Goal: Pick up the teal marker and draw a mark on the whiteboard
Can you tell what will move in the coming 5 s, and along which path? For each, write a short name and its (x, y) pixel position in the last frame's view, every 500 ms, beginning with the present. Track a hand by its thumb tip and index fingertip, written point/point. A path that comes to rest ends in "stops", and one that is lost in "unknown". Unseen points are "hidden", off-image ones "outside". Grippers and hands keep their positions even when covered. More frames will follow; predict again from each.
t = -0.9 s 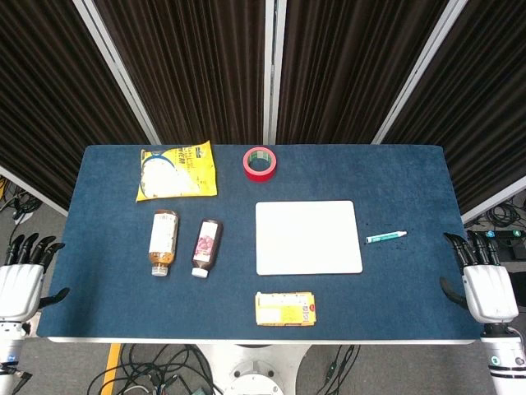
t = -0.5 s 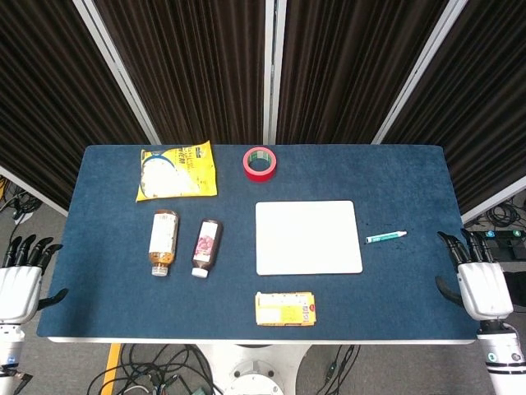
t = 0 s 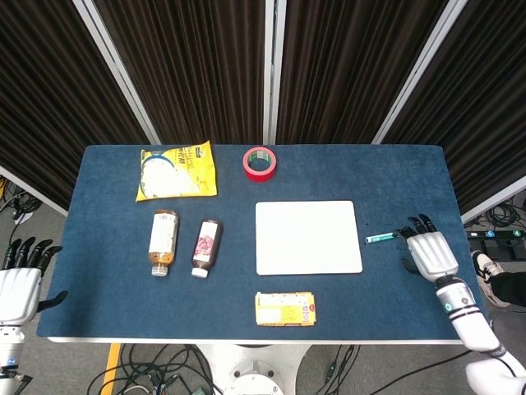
teal marker: (385, 237) (385, 237) (385, 236) (382, 234) (348, 234) (305, 234) (286, 231) (287, 229) (307, 225) (290, 227) (287, 230)
left robot hand: (67, 291)/(62, 247) (67, 294)/(62, 249) (67, 294)/(61, 250) (66, 295)/(60, 251) (66, 296)/(60, 251) (66, 296)/(60, 252) (65, 297)/(58, 254) (64, 299)/(58, 255) (65, 298)/(59, 255) (62, 300)/(55, 257) (62, 300)/(54, 258)
right robot hand: (403, 259)/(395, 231) (380, 243)/(373, 224) (376, 241)/(369, 224) (371, 239)/(364, 223) (340, 236)/(335, 223) (302, 233)/(301, 222) (287, 229)/(287, 219) (288, 226)/(287, 216) (308, 222)/(309, 212) (290, 223)/(291, 213) (286, 227)/(286, 217)

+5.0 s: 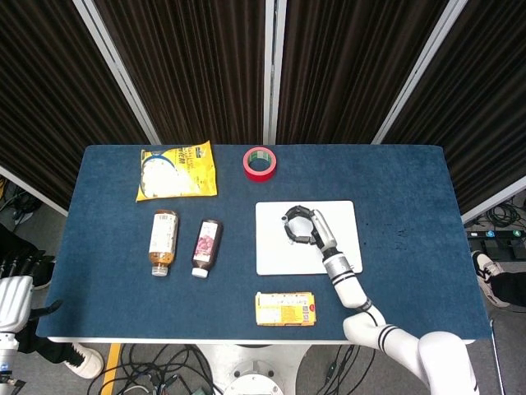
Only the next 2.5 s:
teal marker: (287, 230) (318, 232) (369, 221) (380, 228) (386, 232) (385, 232)
right robot hand: (286, 227)/(286, 217) (312, 230)/(310, 220) (358, 230)/(352, 216) (368, 235)/(362, 222) (384, 240)/(374, 218) (399, 242)/(384, 207)

